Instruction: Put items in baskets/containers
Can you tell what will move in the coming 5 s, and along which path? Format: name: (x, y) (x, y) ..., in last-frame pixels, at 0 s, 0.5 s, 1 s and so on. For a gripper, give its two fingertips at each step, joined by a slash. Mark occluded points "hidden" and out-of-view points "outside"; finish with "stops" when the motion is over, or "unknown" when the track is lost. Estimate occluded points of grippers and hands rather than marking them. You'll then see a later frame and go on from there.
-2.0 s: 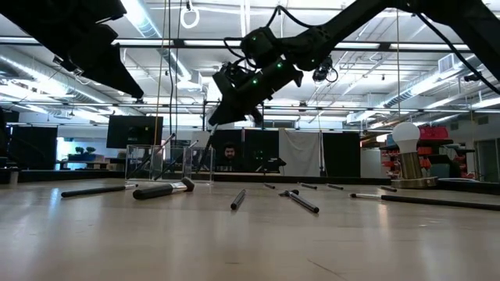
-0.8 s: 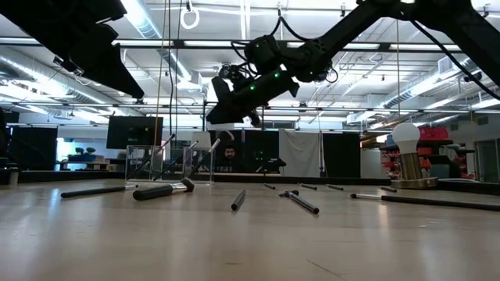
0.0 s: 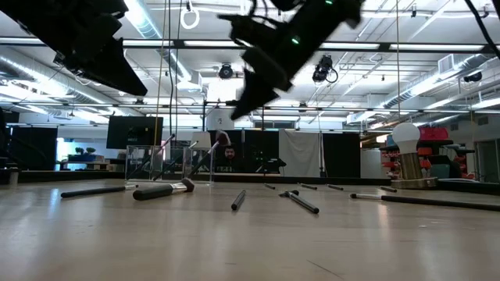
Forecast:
thick black powder brush: (164, 190) (164, 190) (182, 191) (204, 192) (196, 191) (191, 190) (173, 180) (212, 93) (217, 73) (218, 76) (225, 89)
robot's left gripper: (139, 91)/(146, 91) (156, 128)/(164, 128) (162, 179)/(177, 180) (189, 169)/(203, 166) (200, 193)/(214, 193) (172, 214)/(174, 216) (178, 181)/(179, 182) (223, 81)/(223, 78) (230, 61)/(229, 56) (229, 77)/(227, 68) (238, 100)/(241, 98)
robot's right gripper: (235, 120)/(236, 119) (332, 132)/(333, 132) (326, 121)/(326, 122) (322, 119)/(323, 119) (321, 121)/(322, 122) (321, 124)/(321, 124) (314, 124)/(315, 125) (271, 103)/(273, 110) (234, 36)/(237, 46) (237, 60)/(238, 62) (235, 71)/(236, 73)

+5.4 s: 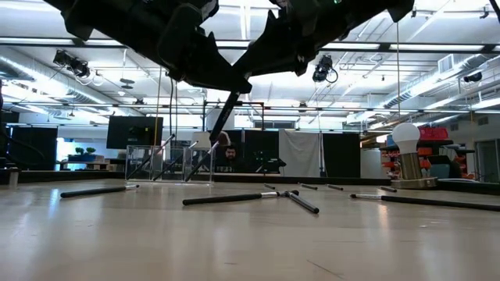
thick black powder brush: (231, 100) (214, 127) (210, 95) (206, 120) (203, 148) (202, 151) (202, 151) (206, 157) stops
robot's left gripper: (247, 87)/(248, 86) (226, 123)/(227, 123) (219, 84)/(221, 83) (209, 120)/(212, 120) (208, 145)/(211, 145) (208, 147)/(211, 147) (208, 148)/(211, 147) (207, 148)/(213, 147) (213, 103)/(220, 99) (212, 86)/(215, 81) (236, 159)/(242, 157)
robot's right gripper: (235, 71)/(236, 72) (258, 51)/(261, 57) (289, 85)/(292, 93) (294, 79)/(295, 90) (294, 80)/(295, 90) (294, 80)/(295, 90) (294, 80)/(295, 90) (294, 80)/(295, 90) (294, 80)/(295, 90) (300, 92)/(300, 100) (331, 115)/(327, 121)

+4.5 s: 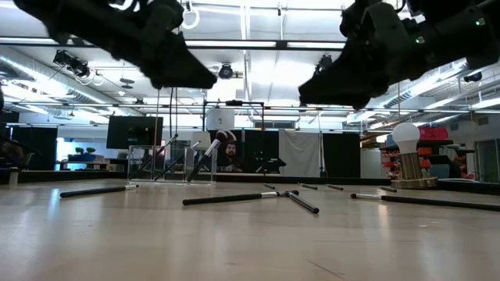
slim round-tipped black brush: (236, 197) (236, 197) (224, 195) (214, 194) (210, 188) (216, 166) (241, 105) hidden (422, 192) (413, 190) (413, 190)
slim black blending brush: (302, 201) (302, 201) (302, 201) (302, 201) (302, 201) (302, 201) (302, 201) (312, 201) (367, 201) stops
long small-tipped black brush: (428, 201) (428, 201) (428, 201) (428, 201) (428, 201) (428, 201) (428, 201) (431, 201) (443, 200) (457, 198) (469, 197)
robot's left gripper: (212, 86)/(215, 81) (236, 159)/(242, 157) (243, 198)/(251, 202) (222, 217)/(223, 217) (223, 201)/(223, 201) (239, 170)/(239, 169) (266, 83)/(266, 82) (267, 79)/(267, 78) (268, 88)/(268, 88) (266, 102)/(266, 101) (265, 108)/(265, 108)
robot's right gripper: (300, 92)/(300, 100) (331, 115)/(327, 121) (338, 115)/(333, 121) (338, 115)/(333, 121) (335, 110)/(330, 117) (333, 107)/(328, 113) (299, 103)/(298, 108) (278, 69)/(279, 76) (296, 98)/(297, 101) (404, 158)/(411, 156) (390, 169)/(400, 166)

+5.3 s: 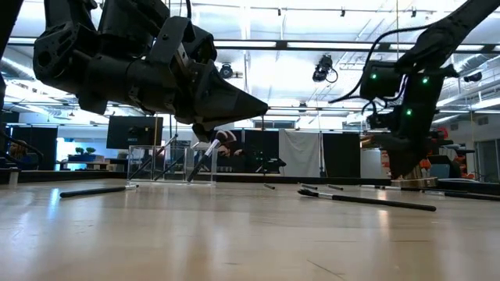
slim round-tipped black brush: (413, 190) (411, 190) (408, 190) (400, 190) (350, 186) (349, 189) (349, 192) (348, 195) (340, 185) (318, 130) (305, 51)
long small-tipped black brush: (475, 196) (480, 196) (482, 196) (478, 196) (487, 198) (491, 199) (494, 200) stops
robot's left gripper: (264, 109)/(264, 109) (263, 111)/(263, 110) (263, 111)/(263, 110) (263, 111)/(263, 110) (263, 111)/(263, 110) (263, 111)/(263, 110) (264, 111)/(264, 110) (264, 111)/(264, 110) (264, 110)/(264, 109) (262, 77)/(261, 69) (274, 29)/(275, 9)
robot's right gripper: (394, 178)/(403, 176) (394, 192)/(400, 189) (397, 197)/(398, 197) (376, 192)/(376, 192) (322, 151)/(322, 151) (325, 151)/(325, 152) (331, 185)/(328, 182) (326, 213)/(326, 210) (320, 203)/(320, 202) (287, 114)/(287, 114) (277, 16)/(276, 16)

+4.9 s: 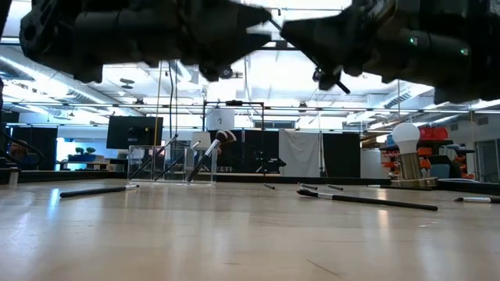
slim round-tipped black brush: (305, 53) (302, 42) (301, 51) (224, 73) (160, 97) (153, 126) (151, 148) (153, 155) stops
robot's left gripper: (270, 39)/(269, 18) (272, 9)/outside (273, 6)/(273, 4) (207, 56)/(207, 55) (160, 77)/(160, 77) (159, 113)/(159, 113) (161, 132)/(162, 132) (164, 130)/(168, 133) (171, 105)/(176, 108) (204, 100)/(208, 97) (202, 94)/(204, 90)
robot's right gripper: (282, 28)/(282, 29) (274, 14)/(274, 15) (272, 24)/(272, 25) (299, 79)/(298, 85) (298, 84)/(298, 90) (299, 84)/(298, 91) (299, 86)/(298, 92) (299, 91)/(299, 97) (300, 93)/(299, 99) (359, 134)/(355, 139) (471, 176)/(461, 178)

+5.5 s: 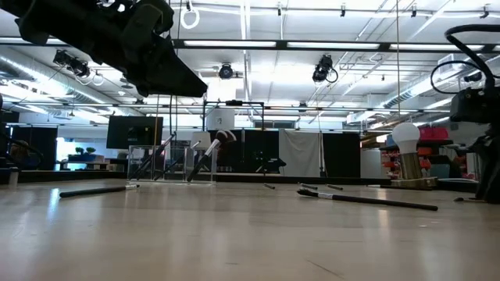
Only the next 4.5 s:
long small-tipped black brush: (496, 201) (480, 201) (455, 200) (442, 200) (442, 200) (442, 200) (420, 135) (377, 27) (362, 2) (364, 2)
robot's left gripper: (202, 93)/(205, 89) (202, 93)/(205, 88) (203, 92)/(206, 87) (203, 92)/(206, 87) (203, 92)/(206, 87) (203, 92)/(206, 87) (204, 89)/(207, 84) (261, 43)/(262, 35) outside outside
robot's right gripper: (496, 213)/(488, 211) (464, 204)/(463, 204) (397, 202)/(397, 202) (408, 216)/(404, 213) (420, 220)/(416, 217) (418, 218)/(418, 217) (382, 143)/(382, 143) outside outside outside

